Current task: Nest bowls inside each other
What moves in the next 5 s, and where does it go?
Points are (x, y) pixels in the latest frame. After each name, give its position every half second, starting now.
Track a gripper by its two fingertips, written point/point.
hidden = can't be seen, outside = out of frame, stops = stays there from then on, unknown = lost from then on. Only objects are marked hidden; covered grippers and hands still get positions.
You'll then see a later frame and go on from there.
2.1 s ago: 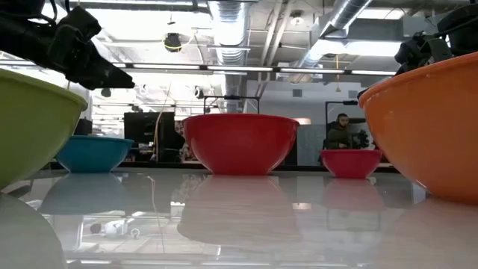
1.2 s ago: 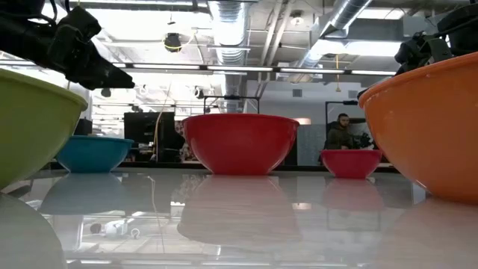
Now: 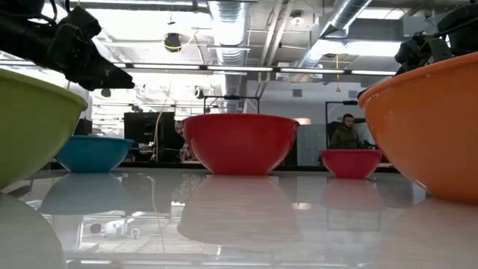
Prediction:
orange bowl: (462, 126) (462, 126) (462, 126) (462, 126) (462, 126) (462, 126) (462, 126) (462, 126) (404, 56) (279, 52) (246, 83)
robot's left gripper: (133, 86)/(131, 80) (134, 81)/(135, 65) (150, 57)/(149, 41) (154, 50)/(151, 33) (154, 48)/(151, 36) (154, 43)/(152, 36) stops
robot's right gripper: (358, 101)/(357, 103) (356, 97)/(355, 99) (354, 66)/(352, 69) (374, 28)/(366, 39) (410, 12)/(390, 37) (450, 74)/(428, 87) (457, 119)/(438, 123) (446, 145)/(437, 146) (375, 89)/(374, 90) (279, 52)/(279, 53) (258, 105)/(259, 105)

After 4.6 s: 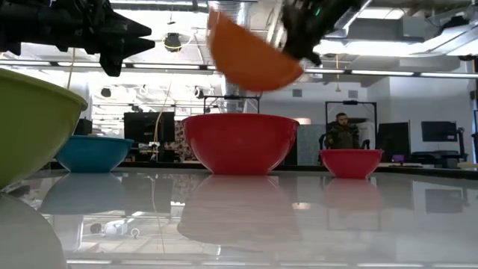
orange bowl: (252, 54) (245, 90) (239, 120) hidden hidden hidden hidden hidden hidden hidden hidden
green bowl: (10, 128) (10, 128) (10, 128) (10, 128) (10, 128) (10, 128) (11, 128) (12, 128) (84, 89) (156, 49) (214, 18)
robot's left gripper: (154, 44)/(151, 35) (154, 44)/(151, 35) (154, 44)/(151, 35) (154, 44)/(151, 34) (154, 44)/(151, 35) (151, 60)/(148, 51) (147, 69)/(143, 59) (147, 72)/(144, 62) stops
robot's right gripper: (272, 68)/(273, 68) (260, 112)/(260, 112) (262, 121)/(266, 123) (259, 113)/(265, 117) (245, 96)/(249, 100) (182, 33)/(188, 44) (88, 72)/(114, 92) (43, 120)/(88, 141) (65, 135)/(79, 142) (107, 71)/(108, 72) (248, 26)/(249, 27)

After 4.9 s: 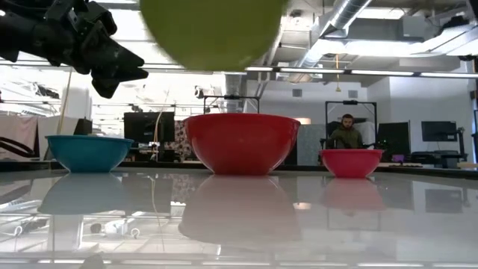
robot's left gripper: (146, 75)/(143, 66) (147, 75)/(143, 65) (147, 75)/(143, 66) (147, 75)/(143, 66) (147, 75)/(143, 66) (146, 75)/(143, 65) (146, 75)/(143, 65) (146, 76)/(143, 66) (124, 74)/(126, 68) (98, 116)/(98, 115) (98, 137)/(99, 141)
robot's right gripper: (230, 30)/(231, 31) (269, 78)/(270, 78) (262, 117)/(263, 118) (255, 124)/(259, 126) (254, 120)/(260, 122) (259, 103)/(263, 105) (275, 96)/(276, 96) (207, 68)/(209, 70) (139, 90)/(145, 93) (201, 59)/(204, 65) (245, 25)/(243, 33)

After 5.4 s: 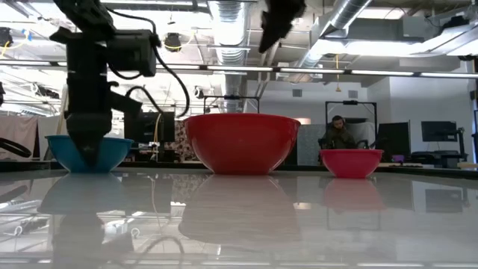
blue bowl: (90, 152) (101, 133) (117, 33) (124, 32) (132, 32) (159, 41) (201, 56) (243, 71) hidden hidden hidden
robot's left gripper: (89, 159)/(89, 165) (100, 138)/(100, 138) (69, 36)/(68, 36) (59, 65)/(58, 65) (66, 46)/(64, 46) (97, 45)/(72, 45) (117, 17)/(76, 18) (108, 41)/(87, 48) (124, 76)/(117, 82) stops
robot's right gripper: (264, 47)/(262, 52) (293, 50)/(292, 54) (273, 46)/(268, 49) (222, 5)/(206, 5) (210, 11)/(177, 2) (201, 13)/(198, 13) (251, 93)/(249, 93) (249, 56)/(249, 56) (237, 111)/(238, 111) (230, 133)/(231, 132) (235, 134)/(236, 132)

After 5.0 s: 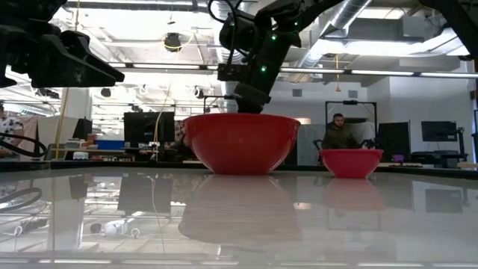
small pink bowl: (351, 163) (351, 163) (351, 163) (351, 163) (351, 163) (351, 163) (341, 133) (289, 75) (249, 99) hidden hidden
robot's left gripper: (124, 75)/(117, 81) (127, 64)/(119, 69) (125, 56)/(117, 60) stops
robot's right gripper: (235, 134)/(236, 132) (237, 101)/(239, 100) (280, 102)/(280, 103) (335, 121)/(336, 124) (356, 146)/(353, 143) (349, 165)/(349, 161) (345, 151)/(345, 151) (281, 65)/(281, 65) (231, 90)/(231, 90) (232, 124)/(232, 124) (231, 131)/(232, 131)

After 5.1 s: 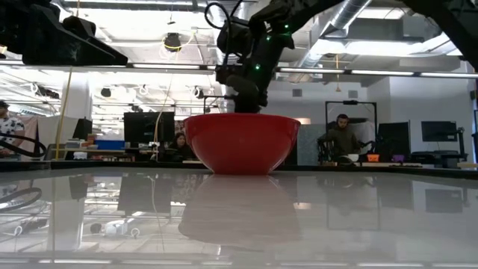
robot's left gripper: (128, 59)/(117, 62) (127, 59)/(116, 62) (126, 58)/(114, 60) (127, 43)/(113, 40) outside (128, 12)/(125, 6) (115, 61)/(115, 60) (111, 65)/(111, 65) (110, 69)/(110, 69) stops
robot's right gripper: (233, 131)/(233, 132) (236, 133)/(238, 133) (233, 117)/(239, 118) (265, 56)/(268, 60) (324, 3)/(324, 3) (326, 43)/(326, 43) (343, 71)/(343, 71) (355, 80)/(355, 80) (367, 89)/(366, 91) stops

